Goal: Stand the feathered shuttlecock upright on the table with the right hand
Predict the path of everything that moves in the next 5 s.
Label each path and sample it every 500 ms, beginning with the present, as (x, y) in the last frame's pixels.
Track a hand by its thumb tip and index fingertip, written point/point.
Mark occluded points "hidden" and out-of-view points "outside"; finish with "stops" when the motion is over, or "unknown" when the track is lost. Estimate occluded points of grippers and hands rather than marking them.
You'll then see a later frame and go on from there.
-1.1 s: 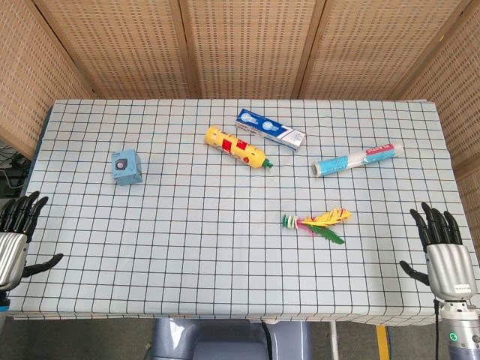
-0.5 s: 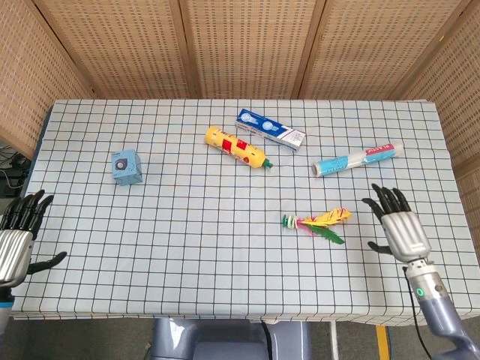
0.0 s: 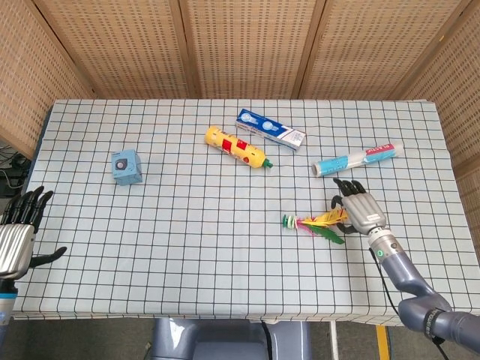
feathered shuttlecock: (318, 223) (318, 223) (318, 223) (317, 223) (313, 224) (305, 216) (294, 216) (287, 218) (282, 219) stops
right robot hand: (337, 224)/(333, 207) (343, 223)/(339, 211) (341, 223)/(337, 210) (341, 222)/(337, 210) (337, 222)/(335, 211) (324, 211)/(319, 199) (306, 212)/(299, 197) (290, 213)/(275, 194) (278, 214)/(253, 187) (348, 202)/(323, 155) (407, 240)/(414, 186)

